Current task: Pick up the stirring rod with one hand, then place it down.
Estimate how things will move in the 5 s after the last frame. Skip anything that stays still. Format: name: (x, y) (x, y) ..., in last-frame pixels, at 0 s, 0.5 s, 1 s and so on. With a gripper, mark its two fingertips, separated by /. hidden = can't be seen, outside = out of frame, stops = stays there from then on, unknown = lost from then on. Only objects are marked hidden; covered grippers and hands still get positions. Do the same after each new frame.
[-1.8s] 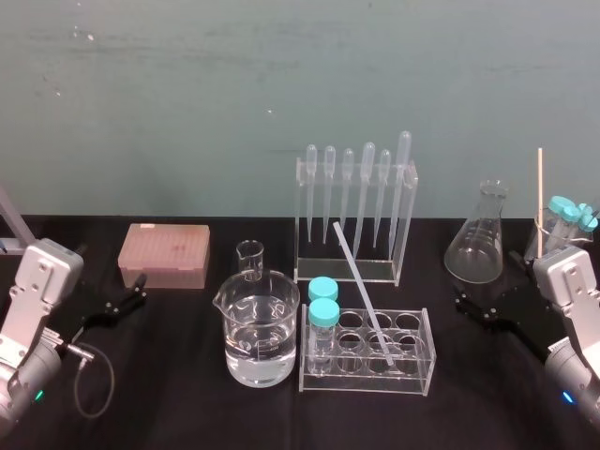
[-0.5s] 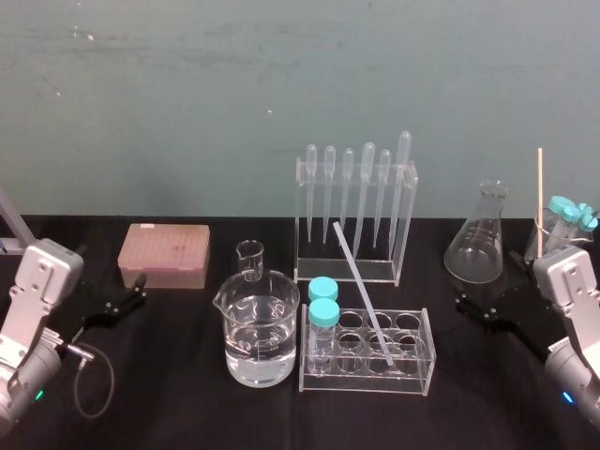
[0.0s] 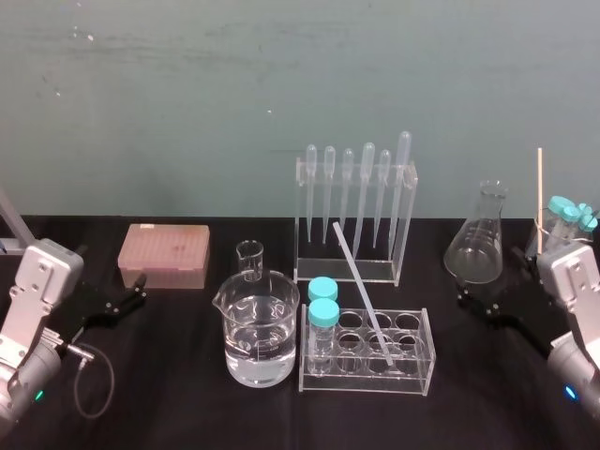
translucent white stirring rod: (364, 294) (364, 294) (364, 294) (364, 294) (364, 294) (364, 294) (365, 288) (368, 276) (383, 241) (404, 193) (410, 162)
robot's right gripper: (457, 277)/(509, 251) (397, 246)/(442, 225) (346, 259)/(384, 236) (324, 264)/(360, 241) (320, 262)/(356, 239) (326, 258)/(350, 243) (338, 253)/(345, 249) (343, 247)/(346, 245) (377, 224)/(381, 222) (407, 138)/(411, 136) (414, 114)/(418, 112)

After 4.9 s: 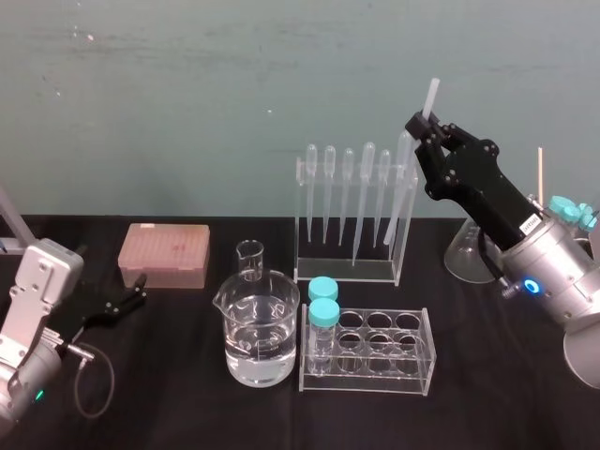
translucent white stirring rod: (411, 161) (410, 164) (408, 168) (408, 170) (408, 172) (406, 174) (404, 177) (400, 205) (394, 233) (388, 248) (379, 258)
robot's right gripper: (413, 115)/(417, 112) (411, 118)/(415, 116) (408, 123)/(412, 121) (408, 124)/(412, 122) (408, 127)/(412, 125) (406, 128)/(410, 126) (403, 130)/(407, 128) (396, 152)/(400, 150) (391, 193)/(395, 191) (382, 207)/(386, 205) (372, 216)/(375, 214)

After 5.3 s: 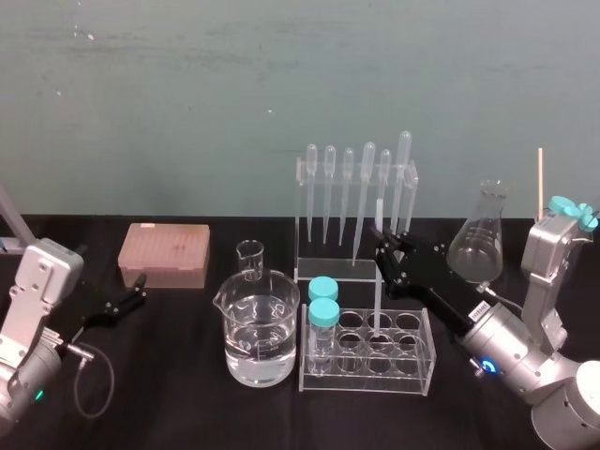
translucent white stirring rod: (378, 268) (377, 281) (376, 285) (366, 290) (364, 294) stops
robot's right gripper: (369, 228)/(373, 226) (367, 241)/(371, 238) (365, 246)/(369, 244) (357, 248)/(373, 238) (356, 249)/(393, 229) (454, 258)/(506, 246) stops

